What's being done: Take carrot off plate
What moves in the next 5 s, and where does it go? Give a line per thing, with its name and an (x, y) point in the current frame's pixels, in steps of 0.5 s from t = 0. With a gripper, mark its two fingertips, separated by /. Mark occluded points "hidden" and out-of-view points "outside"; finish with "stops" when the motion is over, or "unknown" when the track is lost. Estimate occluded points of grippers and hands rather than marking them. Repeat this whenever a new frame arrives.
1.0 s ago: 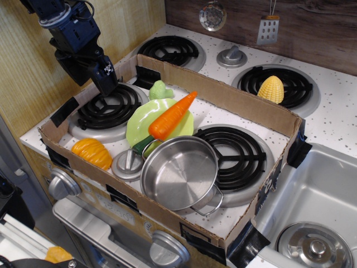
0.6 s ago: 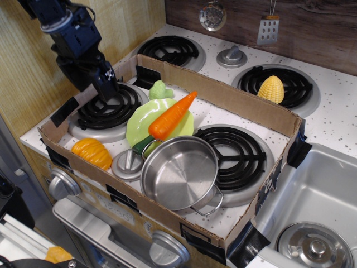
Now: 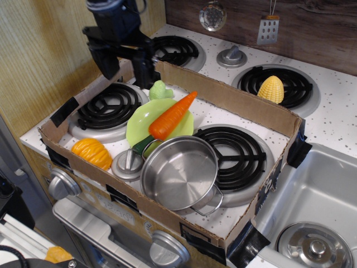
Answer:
orange toy carrot: (167, 121) (167, 121) (167, 121) (164, 121) (155, 120) (139, 105) (118, 88) (113, 95) (114, 103) (113, 100) (112, 97)
black robot gripper: (110, 78)/(144, 88) (132, 103)/(169, 109) (142, 122)/(178, 131) (142, 127)/(175, 135) (141, 128)/(166, 133) (126, 111)/(152, 116) (107, 92)/(133, 94) (101, 107)/(127, 99) (102, 113)/(129, 107) (98, 108)/(132, 106) (95, 103)/(136, 104)

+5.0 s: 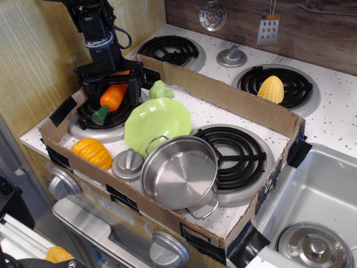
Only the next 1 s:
black robot gripper: (95, 103)/(136, 104) (85, 93)/(123, 94) (72, 84)/(111, 87)

